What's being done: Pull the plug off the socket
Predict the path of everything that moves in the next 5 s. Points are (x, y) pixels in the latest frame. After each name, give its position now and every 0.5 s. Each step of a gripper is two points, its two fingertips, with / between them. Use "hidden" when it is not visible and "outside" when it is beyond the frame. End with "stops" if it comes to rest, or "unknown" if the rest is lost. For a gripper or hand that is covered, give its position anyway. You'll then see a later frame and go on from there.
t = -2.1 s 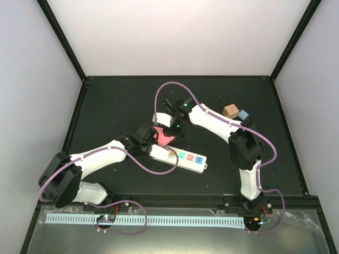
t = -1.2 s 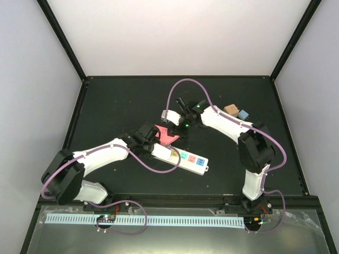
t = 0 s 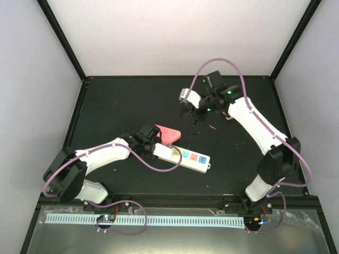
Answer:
pink triangular socket adapter: (165, 135) (165, 135) (165, 135) (165, 135) (165, 135) (165, 135) (165, 135) (165, 135) (164, 137) (163, 139) (162, 142)
black plug with cable: (187, 112) (220, 109) (242, 122) (232, 122) (232, 122) hidden hidden hidden hidden hidden hidden
left gripper: (160, 142)/(154, 158) (157, 139)/(152, 164) (152, 130)/(146, 162) (150, 125)/(145, 150) (150, 124)/(145, 150) (149, 126)/(145, 151) (149, 127)/(145, 154) (149, 128)/(146, 155) (150, 129)/(147, 151) (152, 130)/(148, 147) (153, 131)/(149, 145)
right gripper: (183, 110)/(190, 115) (216, 106)/(222, 112) (239, 119)/(244, 125) (228, 119)/(234, 126) (223, 116)/(235, 125) (209, 117)/(219, 125) (191, 119)/(200, 126) (175, 124)/(181, 127) (171, 131)/(177, 131) (168, 134)/(174, 135) (168, 135)/(174, 136)

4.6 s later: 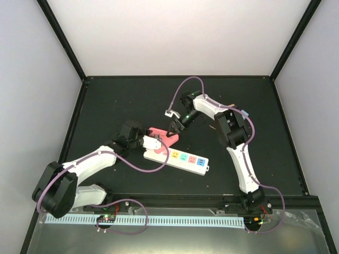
pink triangular socket adapter: (163, 139) (162, 143) (161, 144) (161, 145) stops
small pink square plug: (151, 132) hidden hidden hidden hidden hidden hidden hidden (158, 126) (158, 129) (157, 134)
left gripper: (152, 131)/(148, 146) (154, 131)/(149, 145) (155, 132)/(150, 145) (155, 132)/(151, 145) (155, 133)/(151, 145) (155, 133)/(151, 145) (155, 131)/(151, 142) (154, 128)/(151, 138) (155, 125)/(153, 134) (156, 126)/(156, 133) (155, 131)/(157, 138)
right gripper: (167, 135)/(173, 135) (169, 134)/(174, 136) (169, 136)/(175, 138) (168, 138)/(174, 139) (167, 139)/(173, 139) (166, 139)/(173, 139) (165, 140)/(171, 140) (164, 140)/(171, 140) (164, 133)/(170, 134) (164, 128)/(168, 131) (162, 131)/(165, 137)

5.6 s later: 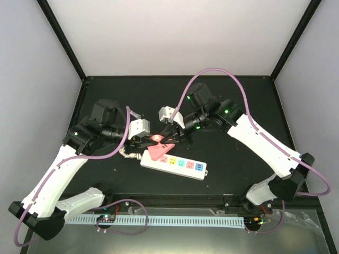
small pink square plug: (156, 139) (157, 140) (158, 140) (158, 140) (160, 141) (161, 142) (161, 139) (160, 138) (160, 137) (163, 136) (174, 132)
left gripper: (154, 136)/(158, 143) (153, 136)/(156, 145) (152, 137)/(154, 147) (153, 138)/(155, 146) (152, 138)/(155, 146) (152, 139)/(155, 147) (153, 137)/(155, 145) (152, 136)/(155, 143) (152, 136)/(156, 143) (153, 132)/(156, 144) (152, 125)/(157, 144)
right gripper: (160, 135)/(162, 142) (163, 135)/(163, 142) (165, 134)/(164, 142) (165, 134)/(164, 142) (168, 131)/(167, 144) (170, 127)/(170, 146) (166, 128)/(167, 147) (163, 128)/(164, 143) (163, 129)/(162, 141) (167, 129)/(165, 138) (178, 127)/(176, 134)

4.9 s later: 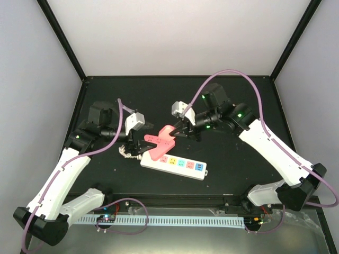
small pink square plug: (167, 133) (211, 130) (256, 113) hidden hidden hidden hidden hidden (256, 122) stops
left gripper: (153, 126)/(157, 145) (147, 119)/(155, 138) (147, 119)/(155, 138) (146, 119)/(155, 138) (145, 125)/(152, 144) (144, 136)/(146, 156) (144, 147)/(141, 169) (144, 152)/(138, 175) (145, 152)/(139, 175) (147, 152)/(141, 174) (149, 151)/(144, 171)
right gripper: (173, 127)/(169, 134) (213, 125)/(213, 132) (254, 112)/(257, 119) (253, 117)/(260, 125) (242, 121)/(250, 129) (219, 123)/(227, 128) (197, 125)/(204, 128) (177, 128)/(183, 129) (172, 138)/(176, 139) (167, 144)/(173, 145) (165, 144)/(172, 145)

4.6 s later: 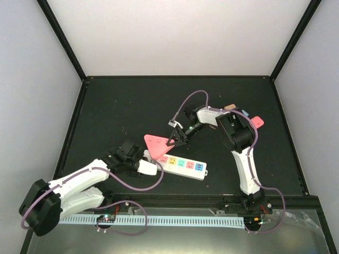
pink triangular socket adapter: (159, 146) (159, 146) (158, 145) (159, 145) (159, 145) (160, 145) (160, 145) (160, 145) (159, 144) (157, 143) (164, 130)
left gripper: (148, 152)/(141, 174) (149, 151)/(144, 170) (150, 151)/(146, 169) (150, 151)/(146, 169) (150, 151)/(146, 169) (150, 151)/(146, 169) (150, 151)/(146, 169) (150, 151)/(146, 169) (150, 150)/(146, 168) (151, 149)/(145, 168) (150, 142)/(145, 166)
right gripper: (166, 144)/(173, 146) (165, 144)/(172, 145) (166, 142)/(172, 144) (166, 142)/(173, 145) (167, 143)/(173, 145) (168, 143)/(173, 145) (168, 143)/(174, 146) (168, 143)/(174, 145) (167, 143)/(173, 145) (166, 141)/(172, 143) (174, 130)/(179, 132)

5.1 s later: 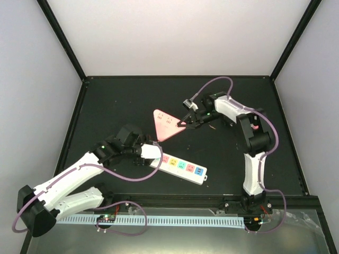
white power strip: (175, 166) (175, 166) (175, 166) (175, 166) (175, 166) (175, 166) (175, 166) (175, 166) (175, 166) (175, 166) (169, 159)
pink triangular socket adapter: (167, 125) (192, 118) (214, 131) (225, 138) (232, 143) (234, 145) stops
left gripper: (150, 139)/(145, 165) (146, 134)/(141, 165) (145, 133)/(140, 166) (145, 133)/(140, 167) (145, 134)/(140, 168) (145, 133)/(141, 167) (146, 133)/(141, 167) (155, 139)/(147, 167) (167, 148)/(158, 171) (170, 154)/(163, 174) (165, 148)/(160, 167)
right gripper: (177, 125)/(182, 128) (201, 120)/(205, 122) (223, 132)/(227, 133) (233, 139)/(237, 140) (240, 144)/(245, 145) (242, 144)/(247, 146) (246, 140)/(250, 141) (249, 122)/(254, 124) (231, 123)/(235, 126) stops

